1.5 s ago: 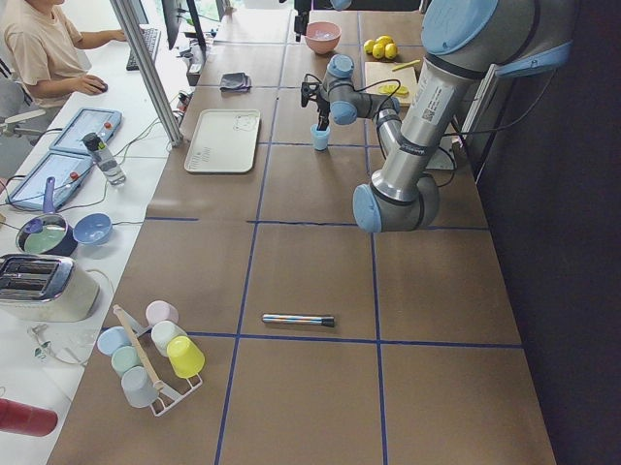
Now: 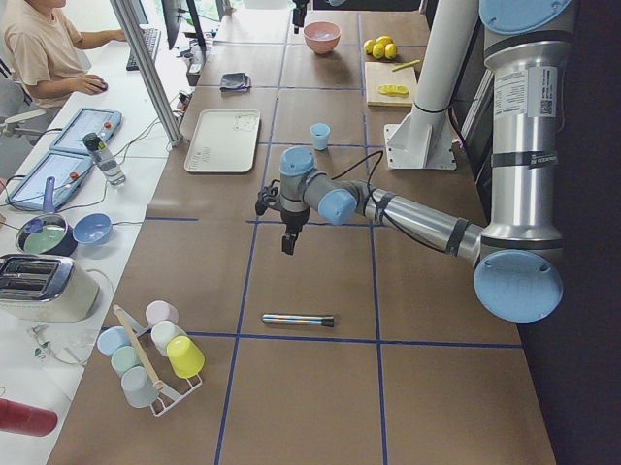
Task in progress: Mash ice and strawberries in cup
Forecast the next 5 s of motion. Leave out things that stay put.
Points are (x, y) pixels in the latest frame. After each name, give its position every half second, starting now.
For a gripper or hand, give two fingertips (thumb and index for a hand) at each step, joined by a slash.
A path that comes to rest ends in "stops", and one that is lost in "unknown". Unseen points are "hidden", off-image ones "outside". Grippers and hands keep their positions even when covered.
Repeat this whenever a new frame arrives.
steel muddler with black tip: (299, 320) (299, 320) (299, 320) (299, 320) (299, 320) (299, 320) (299, 313) (299, 297) (301, 233) (303, 154) (305, 91)
hand on the left: (99, 81)/(108, 86) (108, 73)/(117, 78) (117, 64)/(126, 69) (125, 56)/(135, 61) (124, 56)/(134, 61) (122, 57)/(131, 62) (116, 63)/(125, 68) (103, 77)/(112, 82) stops
robot's left gripper: (287, 274)/(295, 251) (280, 318)/(285, 293) (277, 324)/(279, 299) (279, 328)/(280, 303) (280, 329)/(282, 307) (283, 328)/(284, 306) (287, 322)/(288, 309) (286, 306)/(287, 298) (282, 222)/(285, 215) (290, 133)/(295, 127) (298, 89)/(304, 84)

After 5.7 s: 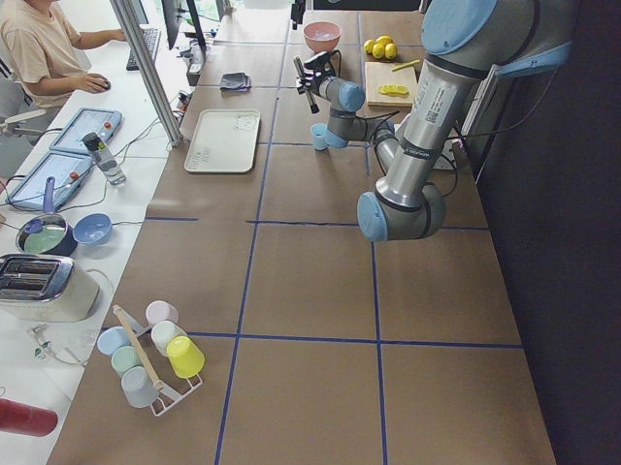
steel muddler with black tip: (307, 85) (310, 93) (313, 100) (315, 107) (316, 112) (317, 115) (317, 110) (309, 108) (290, 132) (270, 155) (258, 185)
robot's left gripper: (297, 80)/(303, 76) (300, 86)/(306, 83) (306, 94)/(312, 91) (309, 98)/(316, 95) (310, 104)/(316, 101) (311, 109)/(317, 106) (312, 104)/(318, 101) (303, 91)/(309, 88) (281, 90)/(287, 88) (257, 123)/(263, 120) (243, 183)/(249, 179)

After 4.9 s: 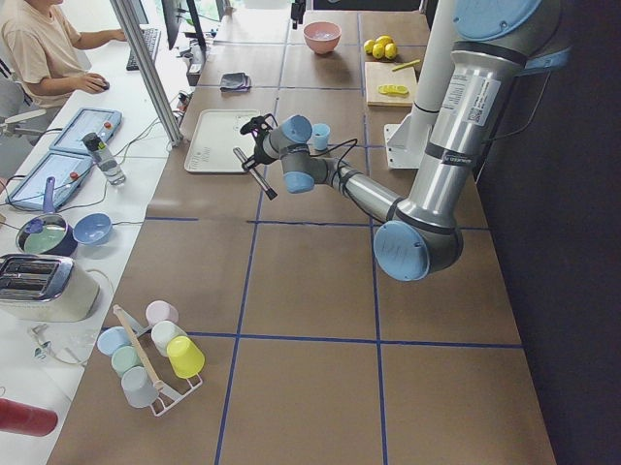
steel muddler with black tip: (255, 173) (268, 224) (281, 275) (288, 306) (290, 314) (289, 318) stops
robot's left gripper: (244, 168)/(250, 165) (250, 240)/(254, 233) (271, 296)/(272, 288) (277, 316)/(278, 308) (278, 321)/(280, 313) (277, 326)/(278, 318) (276, 328)/(277, 319) (277, 326)/(278, 318) (277, 329)/(279, 315) (275, 329)/(279, 304) (269, 302)/(274, 275)

